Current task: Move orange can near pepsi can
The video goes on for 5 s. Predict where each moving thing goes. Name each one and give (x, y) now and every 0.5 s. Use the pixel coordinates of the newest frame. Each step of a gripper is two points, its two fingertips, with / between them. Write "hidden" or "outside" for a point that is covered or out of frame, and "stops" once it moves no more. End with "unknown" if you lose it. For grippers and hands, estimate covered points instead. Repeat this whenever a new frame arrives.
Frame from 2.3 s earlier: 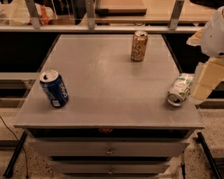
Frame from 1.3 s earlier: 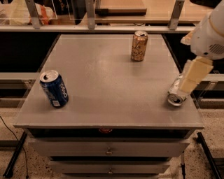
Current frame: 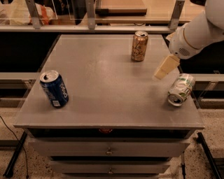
orange can: (139, 46) (139, 46) (139, 46) (139, 46) (139, 46) (139, 46) (139, 46) (138, 46) (137, 44) (134, 43) (129, 45)
robot gripper: (155, 78)/(167, 38) (148, 73)/(164, 35) (143, 68)/(162, 34) (138, 64)/(158, 33) (133, 62)/(152, 34) (129, 59)/(147, 34) (127, 55)/(141, 35) (130, 50)/(136, 39) (130, 48)/(134, 39) (128, 48)/(132, 38) (124, 52)/(127, 41)

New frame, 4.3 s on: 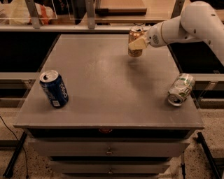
orange can: (136, 42) (131, 44) (126, 47) (122, 50) (119, 53) (114, 59) (105, 70) (97, 81) (92, 86) (89, 87) (88, 88)
robot gripper: (129, 47)/(133, 37) (125, 51)/(128, 40) (122, 55)/(124, 43) (118, 58)/(120, 45) (116, 61)/(117, 48) (111, 67)/(112, 53) (103, 79)/(103, 64) (95, 91)/(94, 74) (90, 96)/(89, 79) (87, 98)/(86, 81) (86, 98)/(85, 81)

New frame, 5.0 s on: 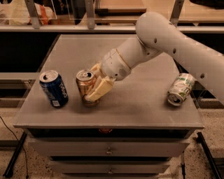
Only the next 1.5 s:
robot gripper: (86, 98)/(85, 81) (85, 99)/(84, 82) (90, 105)/(81, 75) (94, 112)/(79, 69)

